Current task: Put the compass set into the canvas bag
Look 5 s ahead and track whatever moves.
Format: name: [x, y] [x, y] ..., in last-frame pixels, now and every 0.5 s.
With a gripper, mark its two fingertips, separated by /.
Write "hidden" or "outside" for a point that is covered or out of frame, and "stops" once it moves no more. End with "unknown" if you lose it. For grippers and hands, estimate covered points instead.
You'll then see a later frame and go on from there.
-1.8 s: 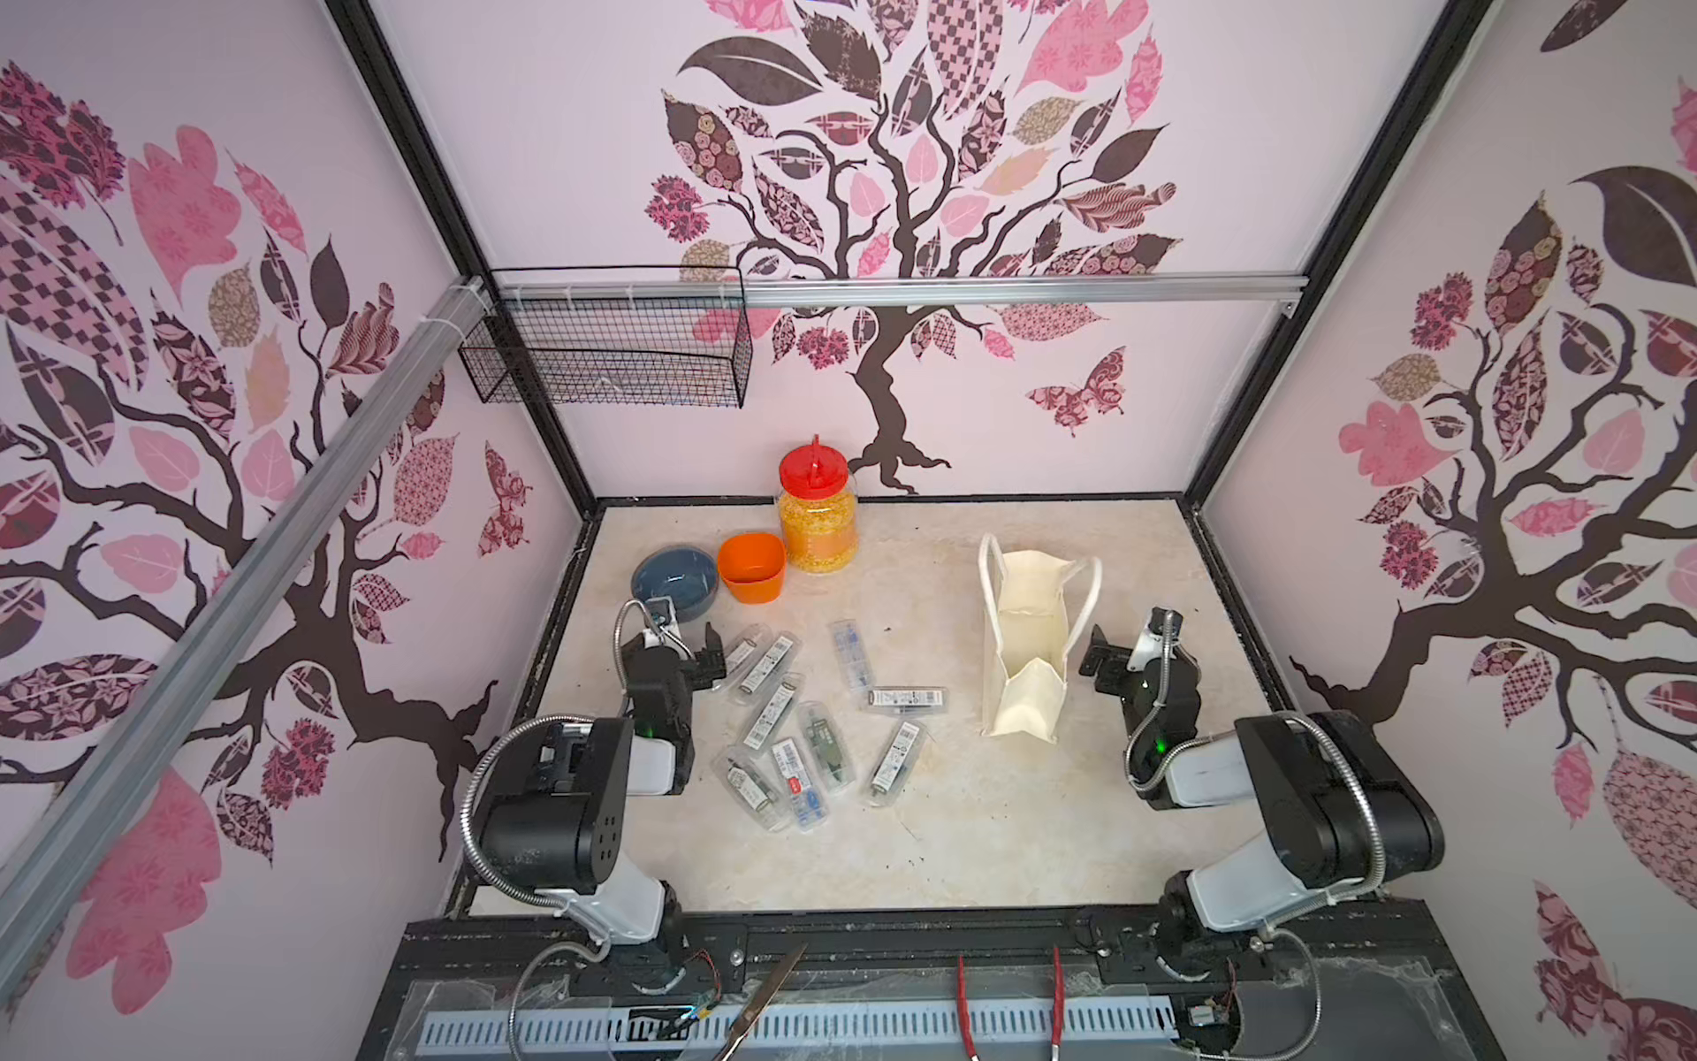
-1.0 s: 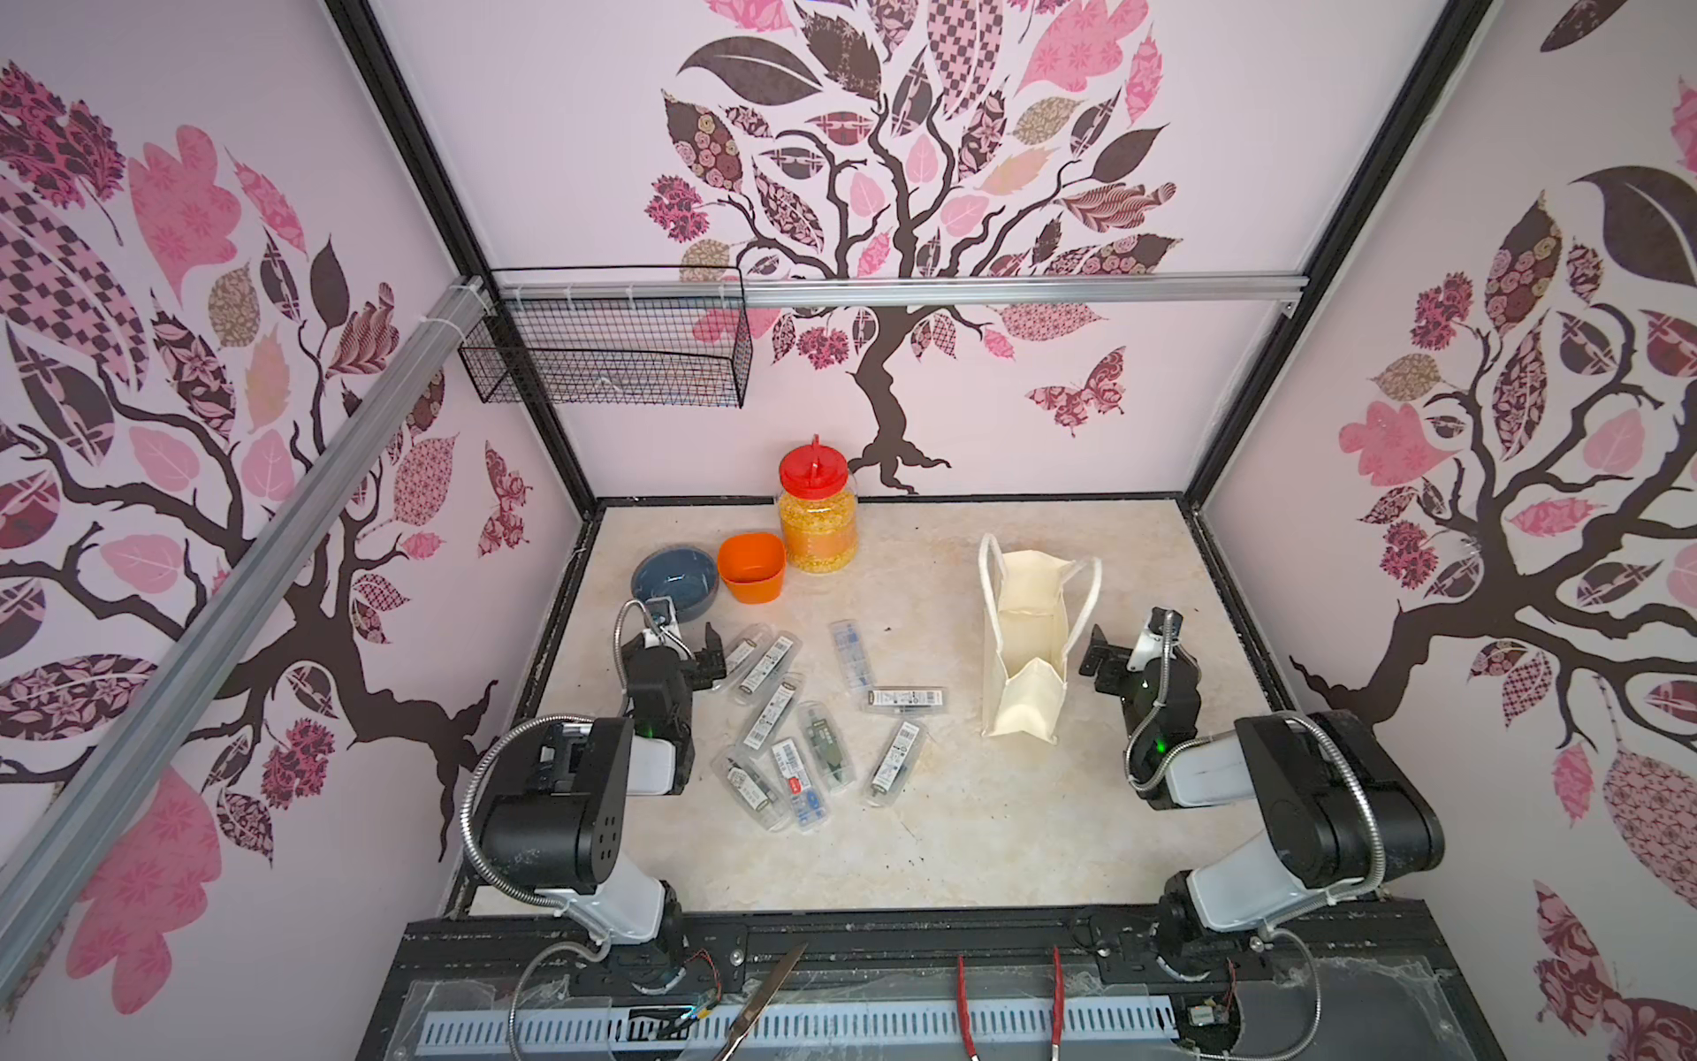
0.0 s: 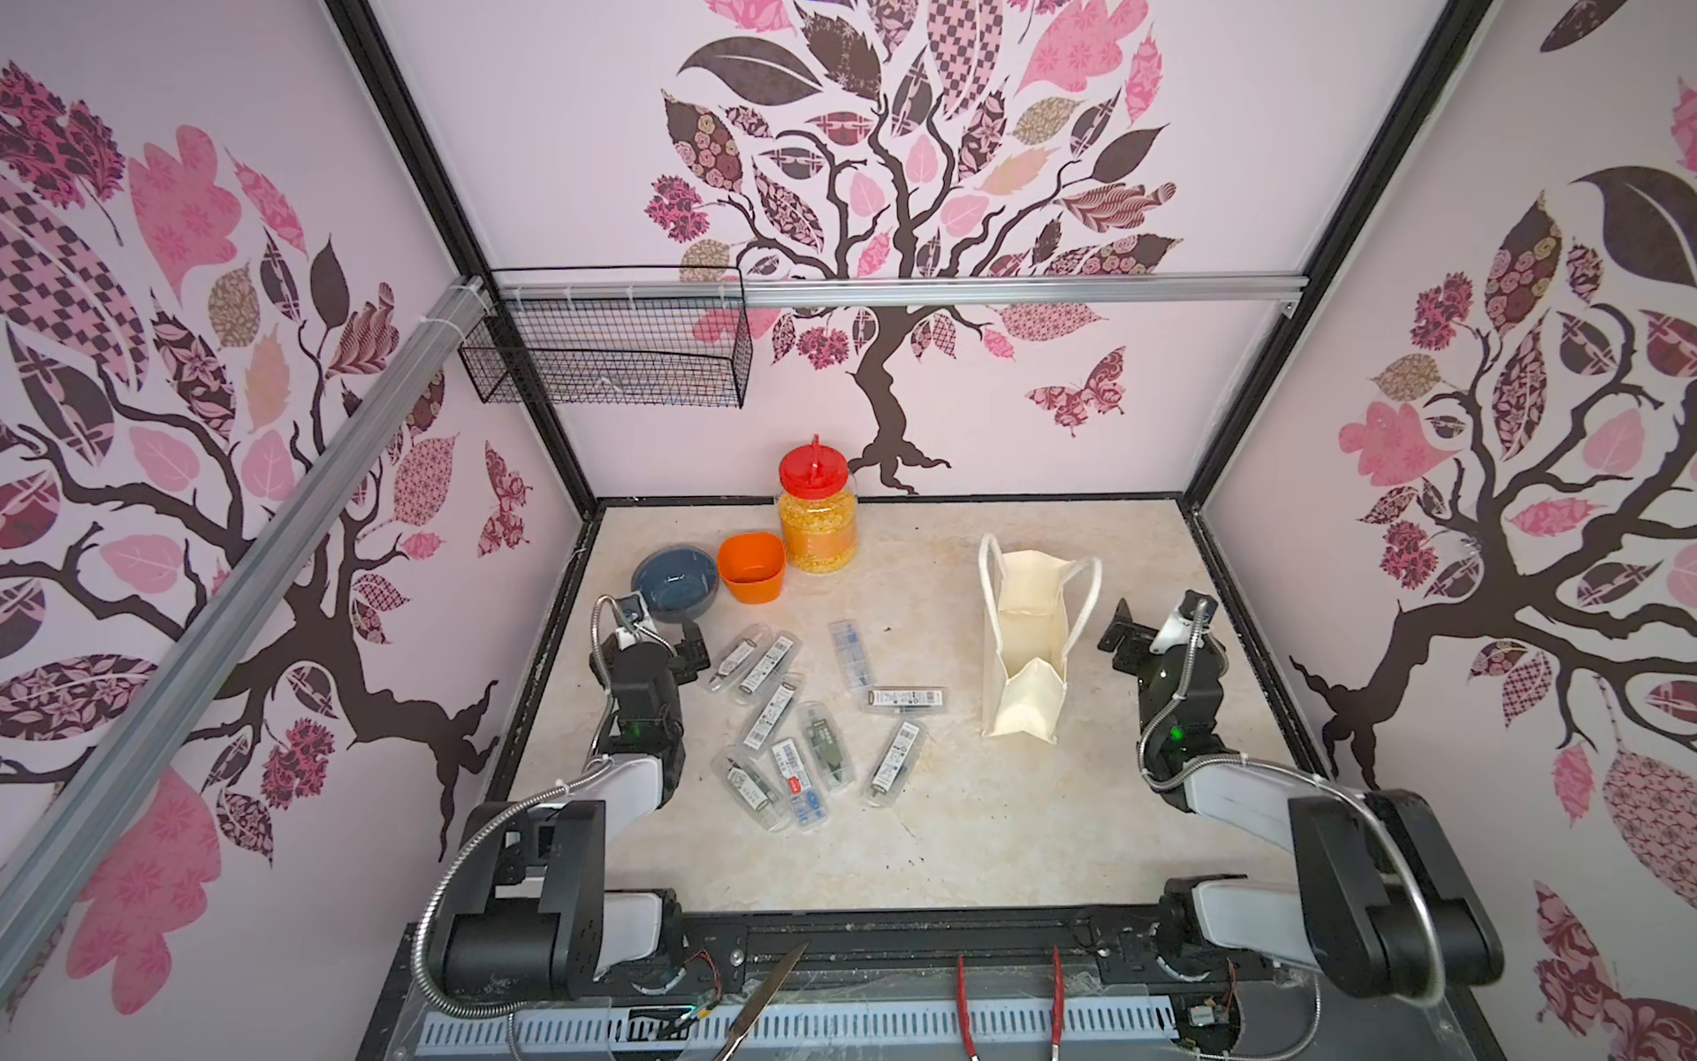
blue compass set in clear case: [851, 653] [851, 653] [851, 653] [851, 653] [851, 653] [852, 654] [853, 657] [857, 640] [865, 601] [884, 545] [954, 614]
robot's left gripper: [618, 636]/[682, 617] [626, 610]/[691, 587] [655, 641]/[717, 615] [654, 663]/[711, 628] [650, 665]/[708, 629] [647, 676]/[706, 641] [650, 682]/[709, 648] [657, 686]/[716, 654] [666, 685]/[725, 654] [687, 677]/[746, 648] [696, 667]/[753, 639]
robot's right gripper: [1122, 603]/[1188, 622] [1158, 533]/[1214, 561] [983, 572]/[1043, 552] [881, 664]/[924, 640] [843, 671]/[883, 656] [837, 673]/[873, 660] [836, 666]/[866, 654] [839, 662]/[864, 653] [846, 659]/[870, 650] [867, 546]/[898, 540] [967, 494]/[1004, 492]

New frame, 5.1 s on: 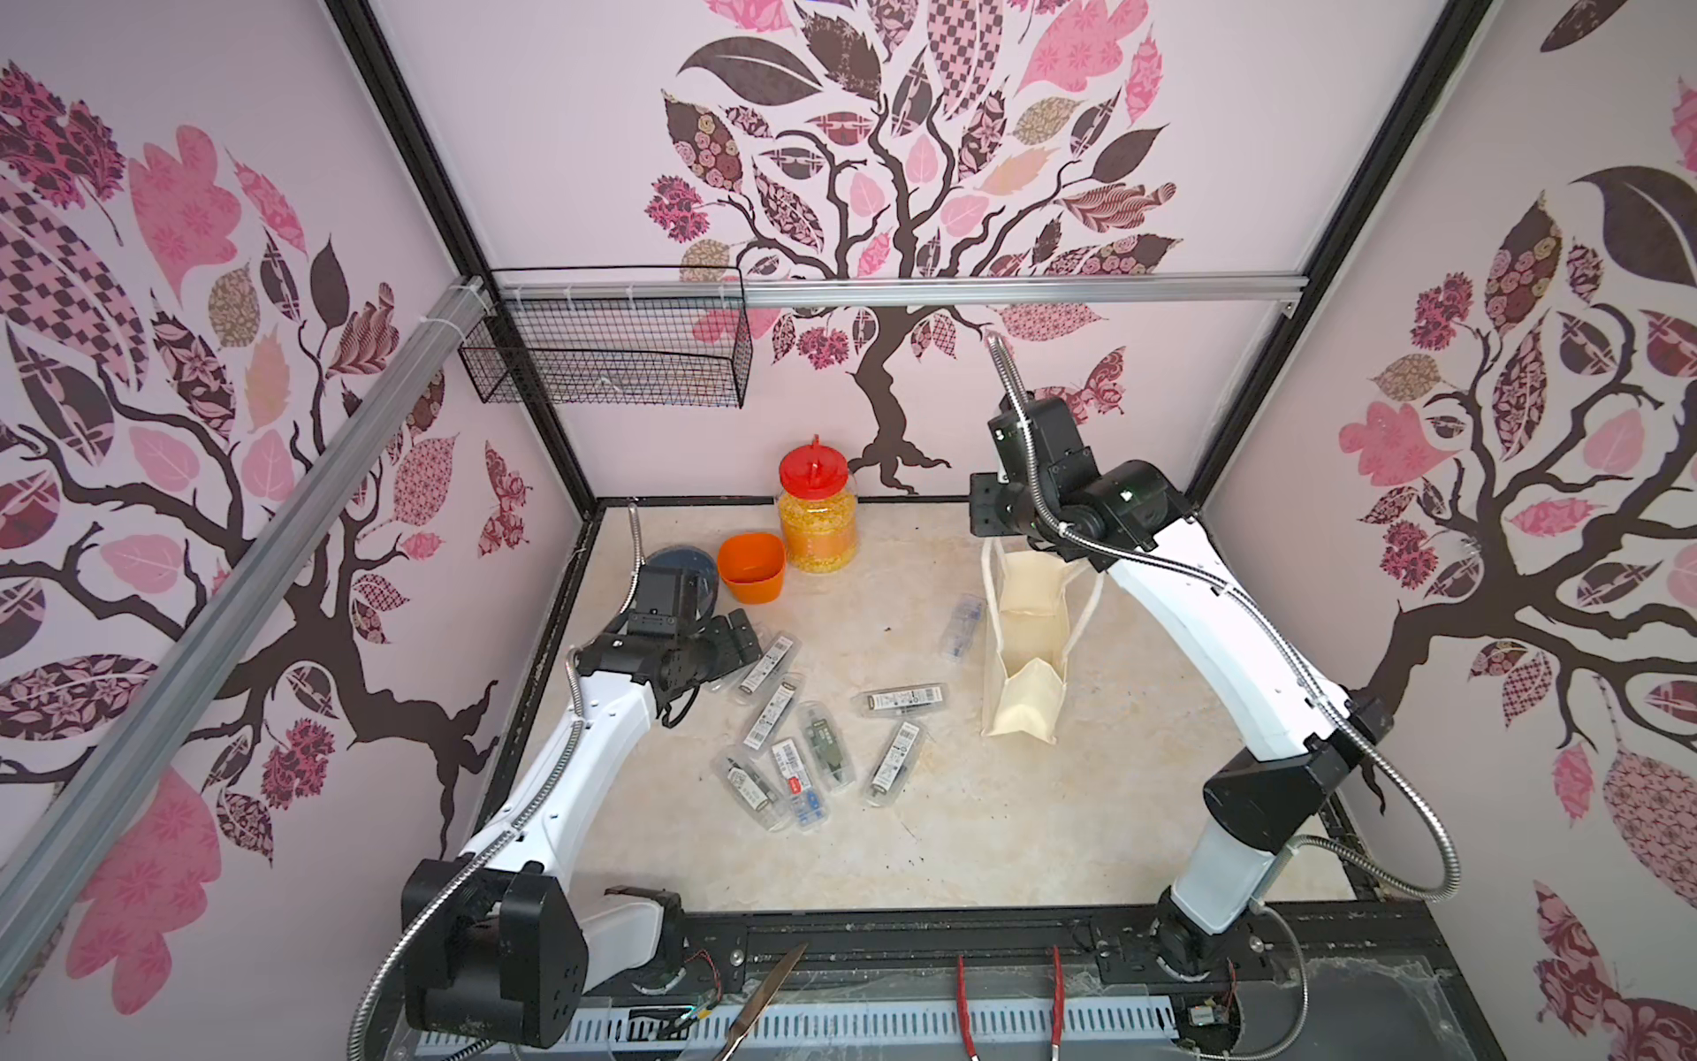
blue compass set in clear case: [963, 629] [963, 629] hidden hidden hidden hidden hidden [909, 645] [907, 647] [907, 649] [903, 611]
robot's right gripper: [969, 502]/[1006, 500] [872, 600]/[910, 595] [910, 623]/[947, 632] [934, 623]/[972, 637] [943, 632]/[976, 645] [917, 630]/[943, 636] [882, 664]/[916, 657] [877, 643]/[912, 636] [879, 645]/[910, 638] [887, 650]/[910, 644] [891, 637]/[916, 631]

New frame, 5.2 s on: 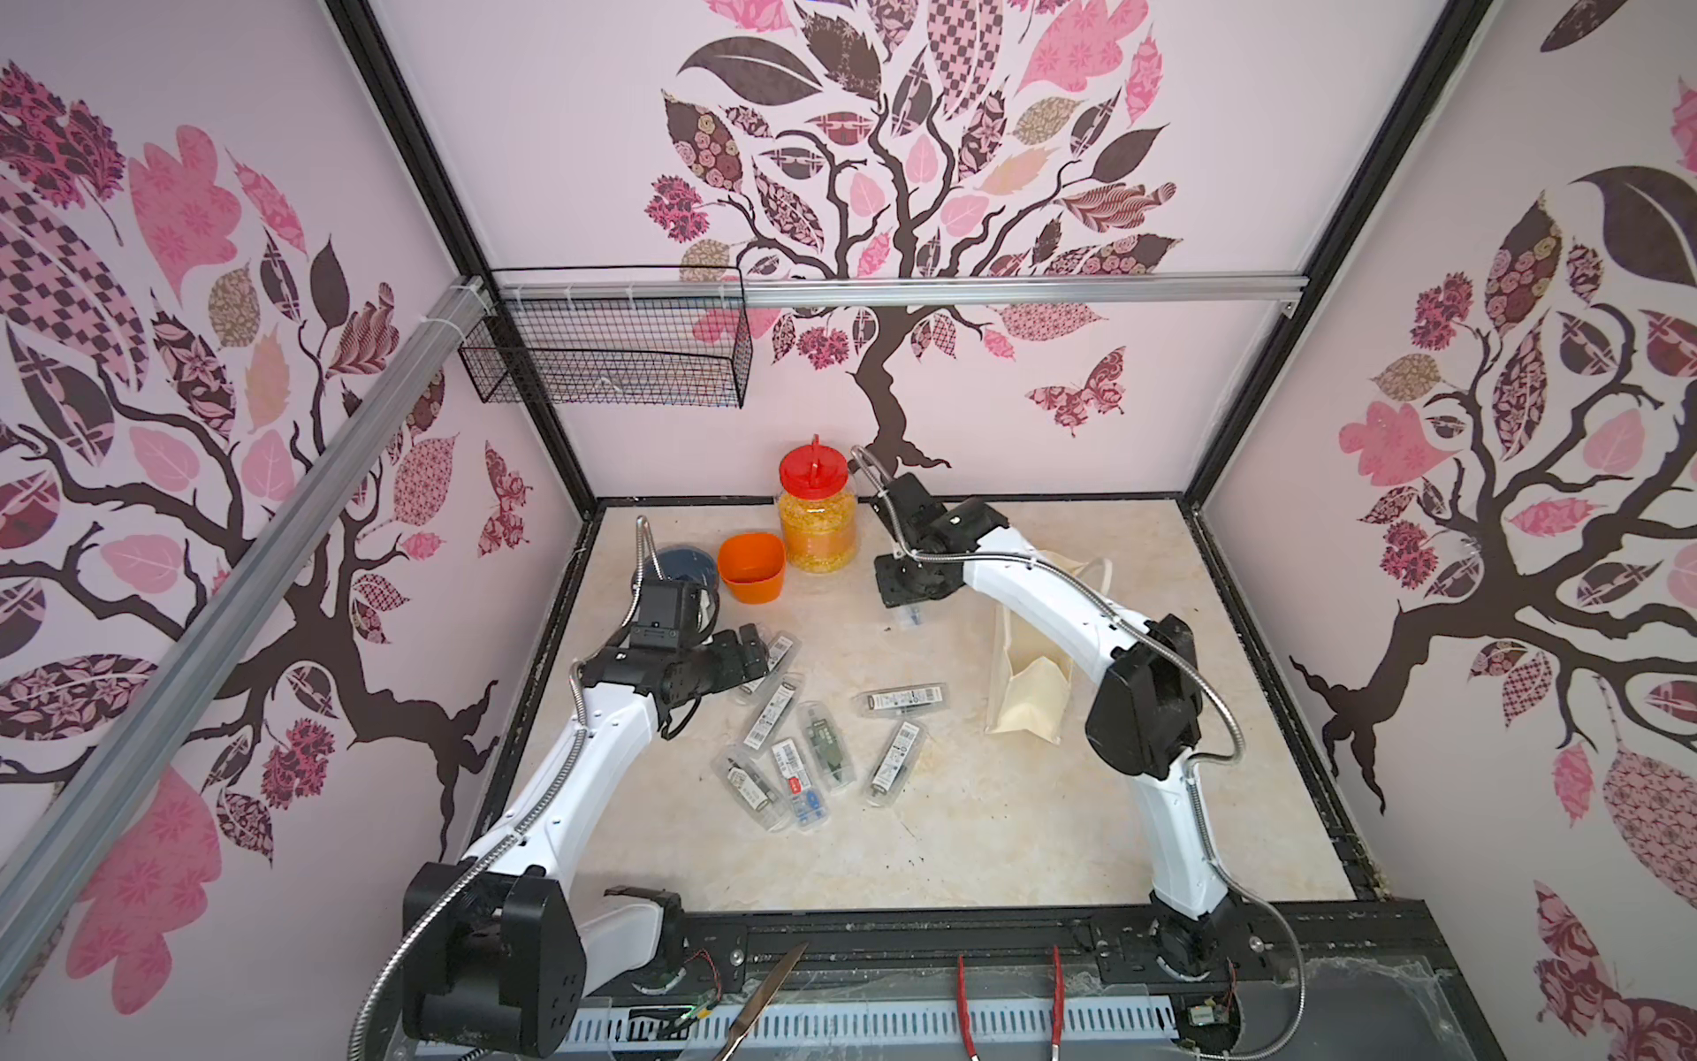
blue compass set in clear case: [901, 592] [966, 472] [1045, 517] [1054, 573] [1043, 576] [1025, 562] [1023, 581] [1023, 575] [1019, 547] [1008, 547] [1005, 570]
cream canvas bag: [1042, 639] [1039, 639] [1039, 639] [1035, 638] [1018, 633] [1012, 629] [993, 624] stops
robot's left gripper: [707, 674]/[766, 653] [721, 665]/[777, 645] [725, 665]/[781, 644] [724, 670]/[780, 650] [724, 674]/[780, 653] [747, 661]/[797, 645] [868, 632]/[913, 639] [913, 596]/[955, 605] [938, 583]/[958, 586] [956, 582]/[958, 582] [971, 605]/[973, 605]
robot's right gripper: [885, 591]/[911, 586] [962, 448]/[992, 450] [1035, 511]/[1065, 516] [1042, 567]/[1071, 574] [1040, 550]/[1069, 557] [1014, 546]/[1041, 554] [1012, 575]/[1039, 584] [1013, 565]/[1040, 573] [1008, 527]/[1036, 536] [994, 533]/[1021, 542] [991, 573]/[1018, 580]

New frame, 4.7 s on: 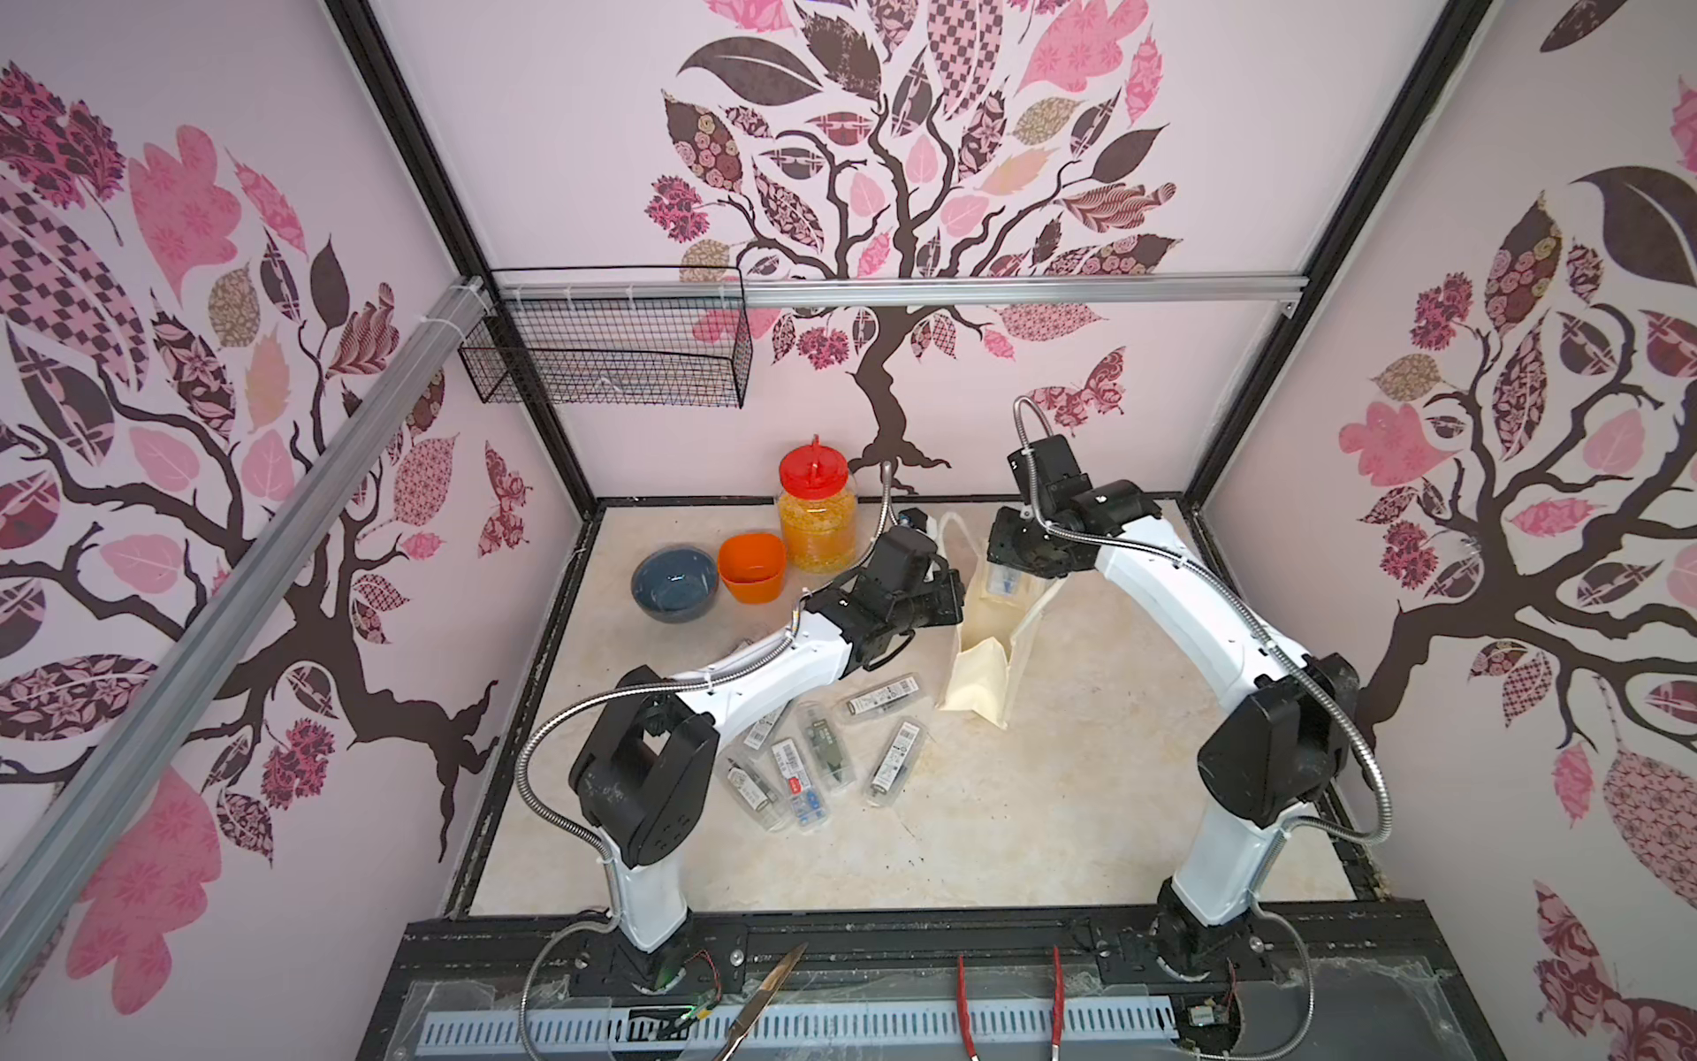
blue compass set in clear case: [1005, 557] [1005, 578] [1002, 576] [992, 596] [982, 617] stops
robot's right gripper: [991, 549]/[1018, 558] [989, 573]/[1016, 580] [987, 568]/[1014, 574] [979, 575]/[1010, 581] [976, 563]/[1015, 571] [1002, 528]/[1046, 532] [1107, 573]/[1144, 590] [1037, 608]/[1064, 628] [1013, 618]/[1040, 635] [1034, 622]/[1039, 624] [1076, 623]/[1077, 623]

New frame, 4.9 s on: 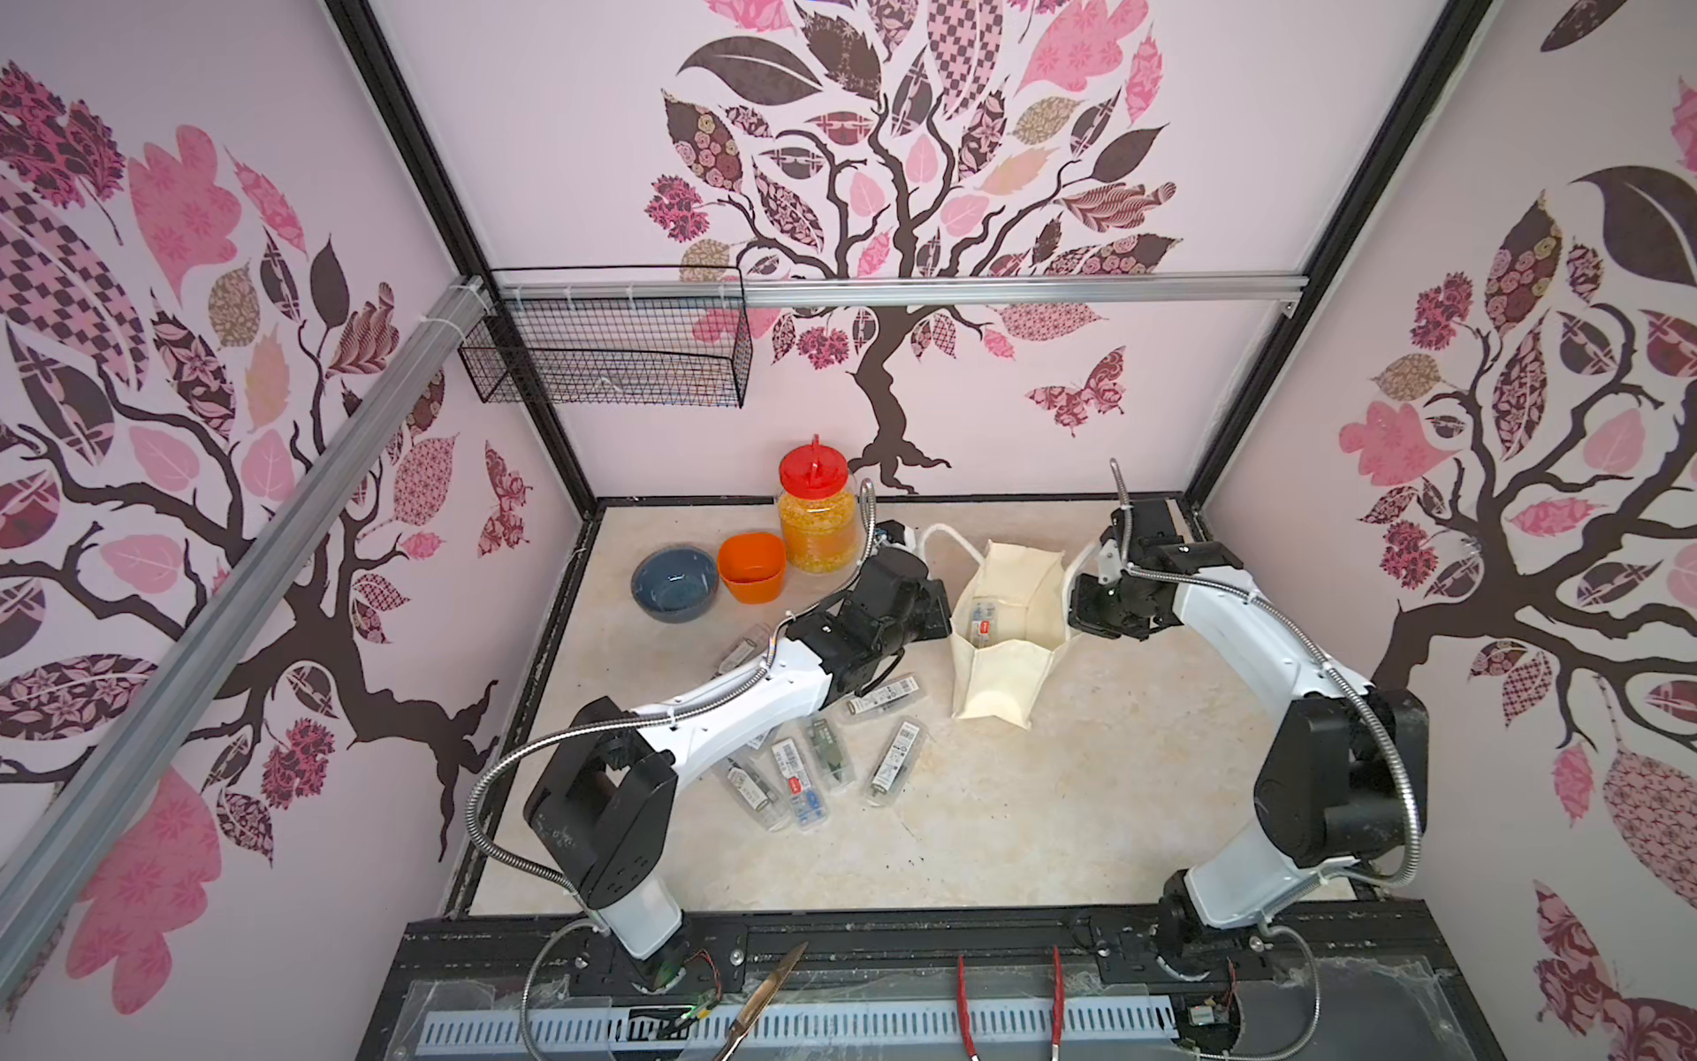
robot's left gripper: [939, 595]/[941, 595] [940, 608]/[941, 608] [949, 617]/[952, 616] [941, 619]/[963, 615] [904, 590]/[940, 589] [726, 574]/[758, 558] [683, 621]/[712, 600] [676, 642]/[706, 619] [675, 658]/[704, 635] stops
robot's right gripper: [1076, 624]/[1076, 624] [1078, 626]/[1079, 626] [1055, 616]/[1086, 626] [1077, 582]/[1136, 601] [1118, 539]/[1177, 558] [916, 583]/[959, 539] [846, 687]/[858, 635] [863, 733]/[864, 690] stops

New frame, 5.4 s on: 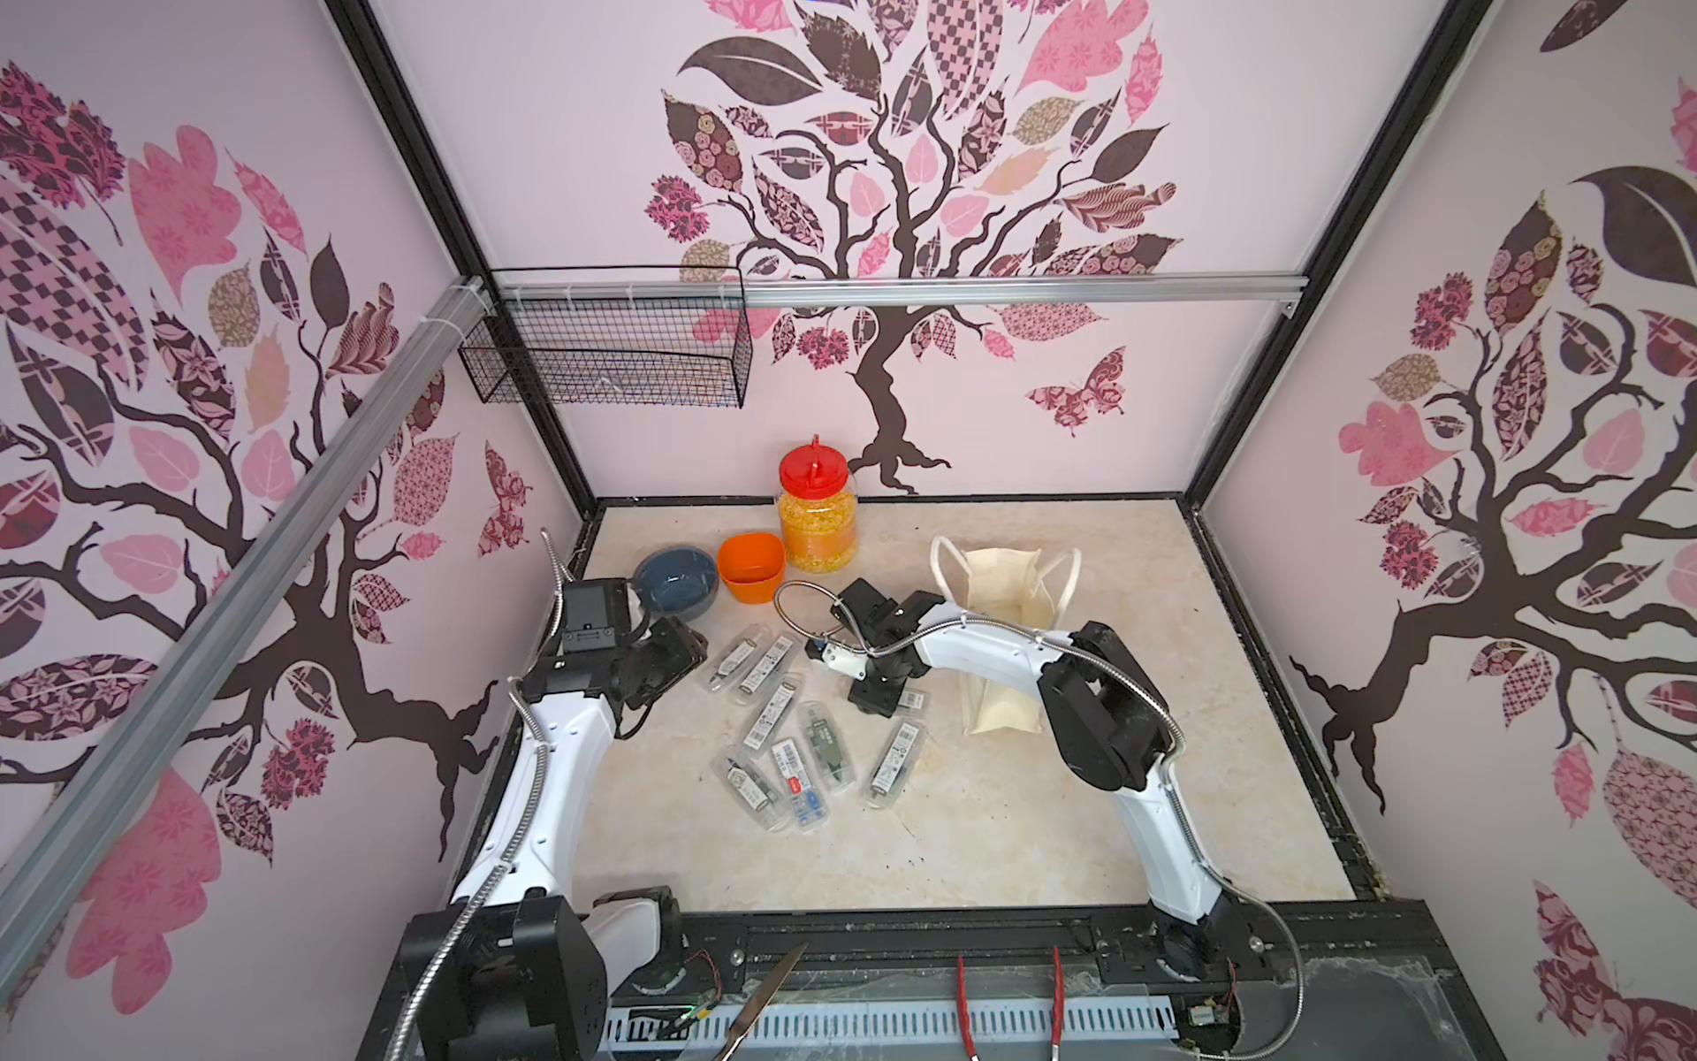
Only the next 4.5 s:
white-labelled compass set in clear case: [888, 695] [870, 666] [870, 664] [870, 663] [871, 633] [897, 510] [980, 499] [1004, 548] [1008, 589] [1006, 604]
robot's right gripper: [865, 709]/[876, 682] [837, 677]/[859, 648] [855, 685]/[876, 655] [861, 680]/[878, 657] [856, 662]/[874, 642] [858, 543]/[882, 524] [979, 531]/[1008, 527] [980, 564]/[1009, 563] [984, 593]/[1013, 592] [983, 615]/[1012, 614]

